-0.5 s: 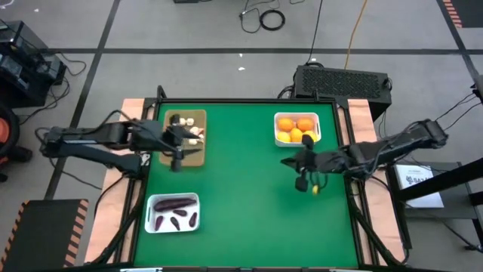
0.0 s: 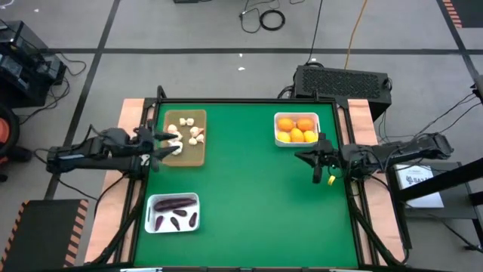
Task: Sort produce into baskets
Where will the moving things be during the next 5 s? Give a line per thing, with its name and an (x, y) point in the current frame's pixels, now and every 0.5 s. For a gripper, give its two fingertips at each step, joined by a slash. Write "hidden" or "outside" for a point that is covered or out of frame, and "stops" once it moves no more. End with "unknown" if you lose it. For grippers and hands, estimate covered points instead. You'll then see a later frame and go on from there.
robot's left gripper: (180, 136)/(181, 146) (181, 140)/(181, 150) (190, 151)/(189, 160) stops

